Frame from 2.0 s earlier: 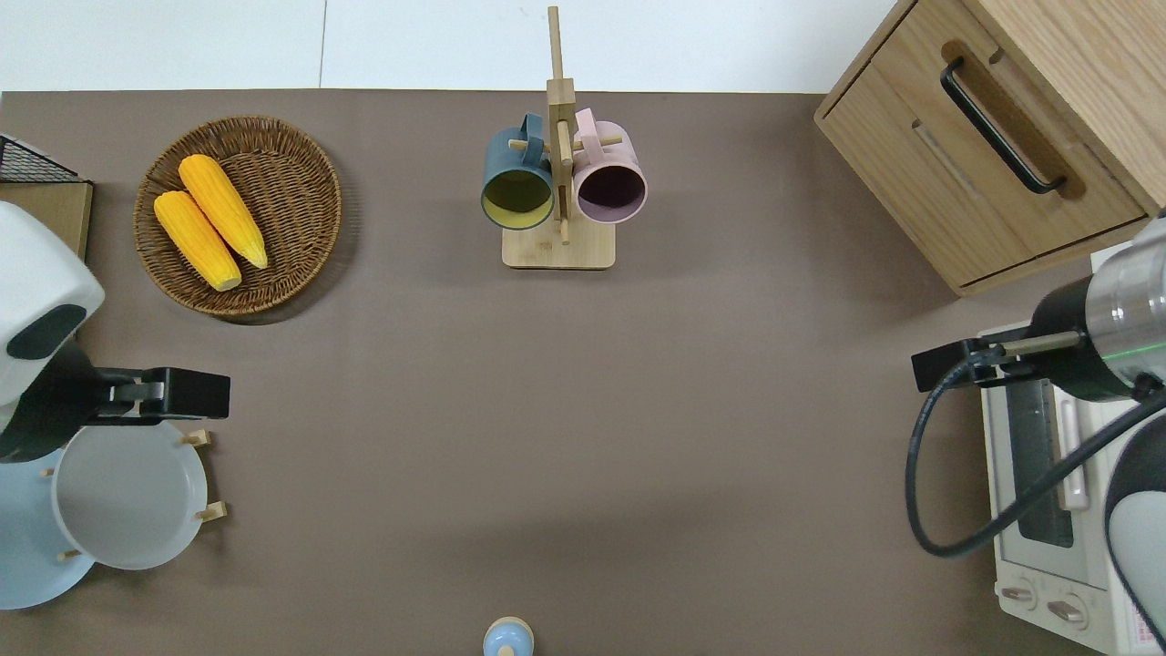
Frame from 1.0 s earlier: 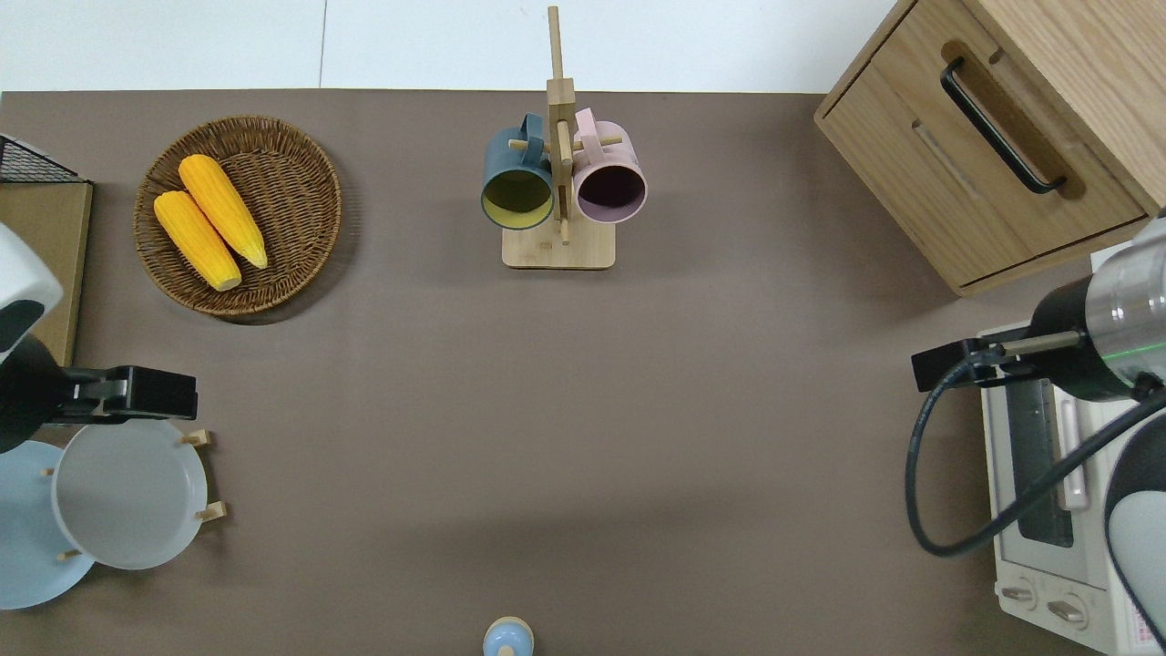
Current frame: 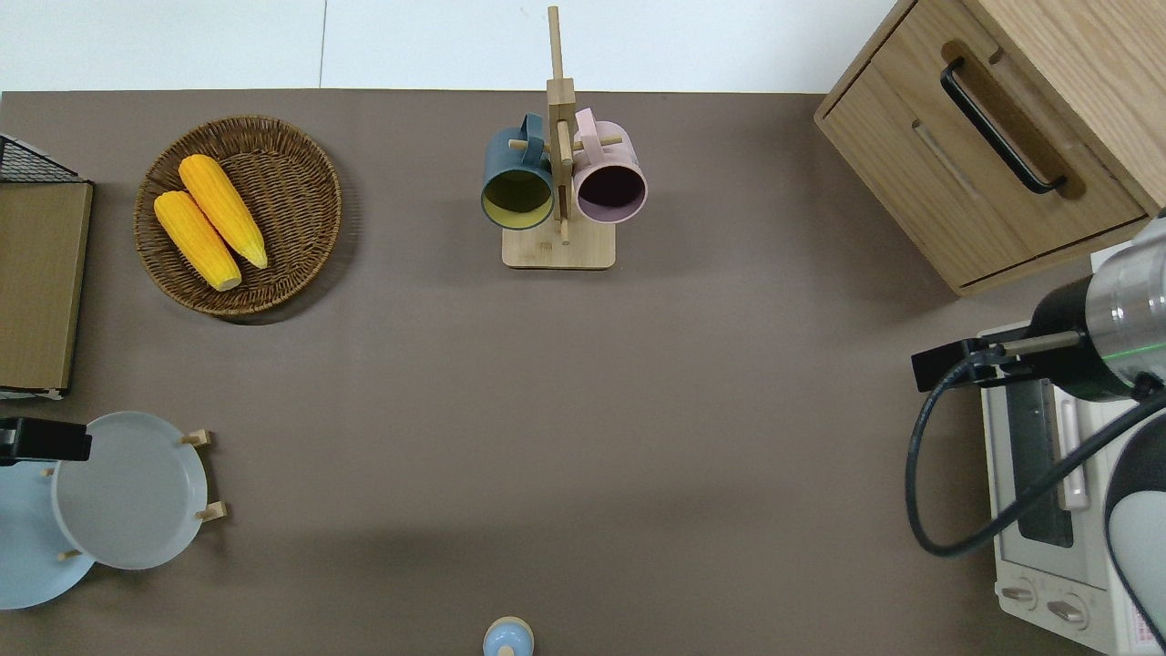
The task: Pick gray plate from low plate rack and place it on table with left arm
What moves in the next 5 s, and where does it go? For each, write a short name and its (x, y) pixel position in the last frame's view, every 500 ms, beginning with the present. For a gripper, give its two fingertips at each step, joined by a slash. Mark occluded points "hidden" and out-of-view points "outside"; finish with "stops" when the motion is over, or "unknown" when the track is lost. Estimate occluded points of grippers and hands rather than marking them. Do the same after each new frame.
gray plate: (129, 490) (129, 490) (129, 490) (129, 490) (129, 490) (129, 490) (131, 489) (119, 489) (106, 490) (82, 505) (82, 510)
robot's left gripper: (77, 452)/outside (93, 475)/outside (100, 477)/(10, 476) (122, 480)/(36, 480) (135, 483)/(52, 484) (139, 486)/(58, 486) (113, 484)/(96, 484) (109, 481)/(98, 481) (99, 479)/(88, 479) (60, 485)/(48, 485) (87, 497)/(74, 498)

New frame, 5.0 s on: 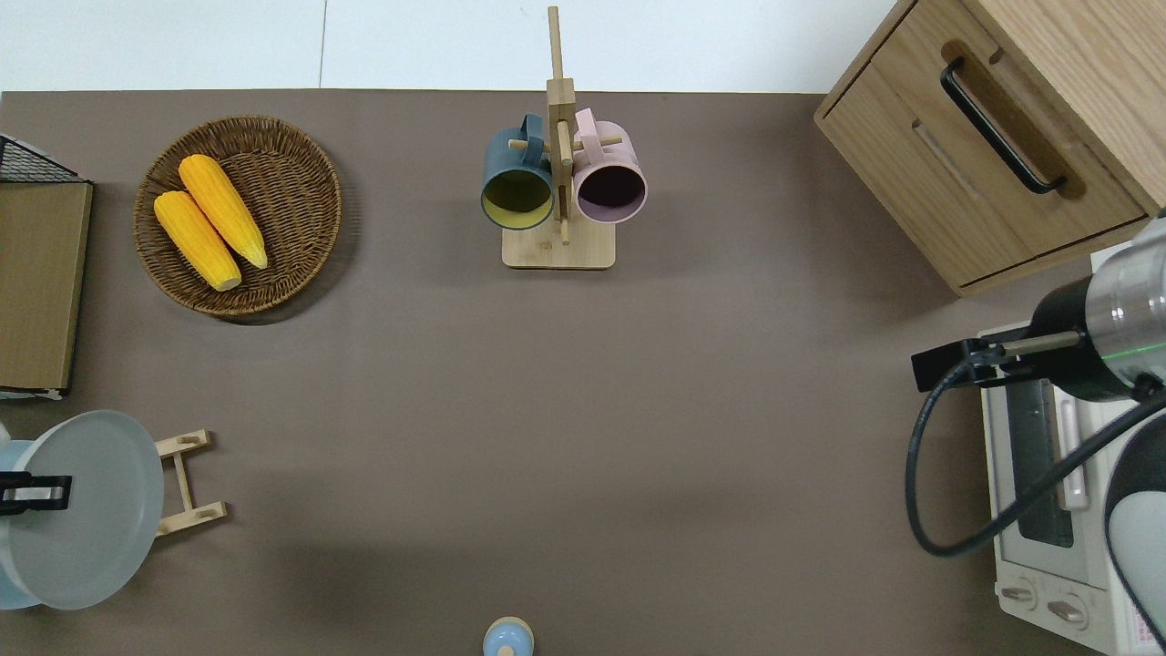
gray plate: (82, 510) (167, 514) (257, 521) (260, 519) (308, 513) (324, 514) (336, 507) (339, 503) stops
robot's left gripper: (87, 497)/(74, 498) (162, 499)/(152, 500) (230, 503)/(221, 505) (278, 497)/(271, 497) (292, 498)/(287, 497) (303, 501)/(298, 500) (307, 499)/(301, 498) (314, 497)/(276, 492) (284, 481)/(233, 473) (239, 455)/(172, 450) (141, 426)/(47, 429)

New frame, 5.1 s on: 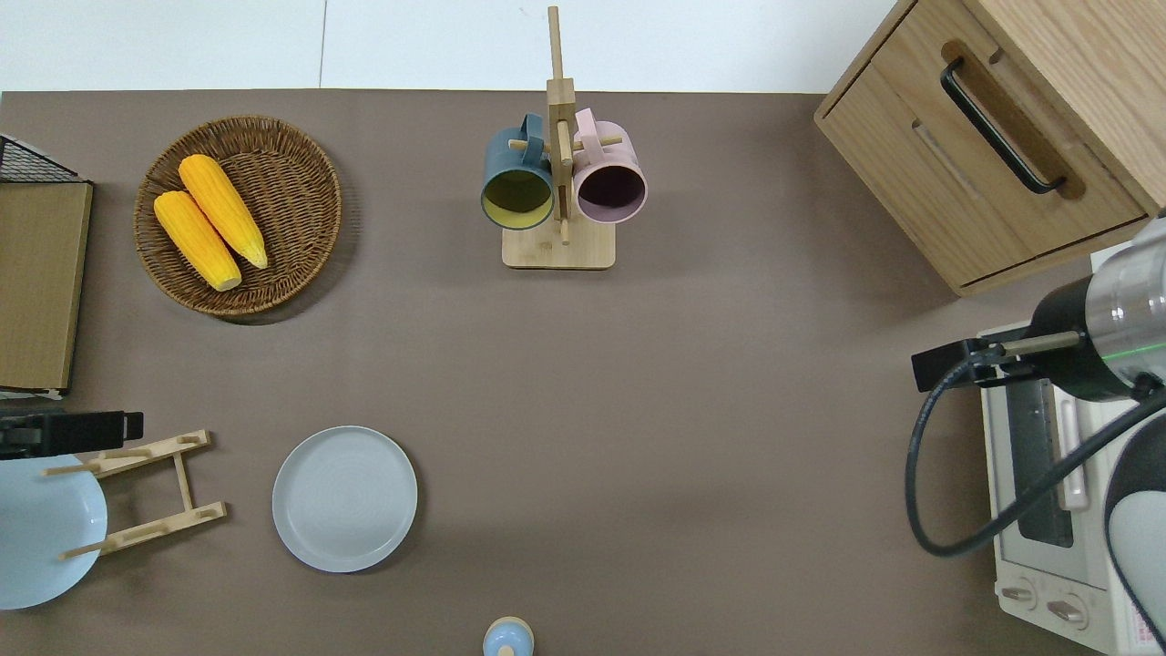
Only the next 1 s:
robot's left gripper: (121, 422)/(22, 424) (88, 428)/outside (136, 421)/(27, 420)

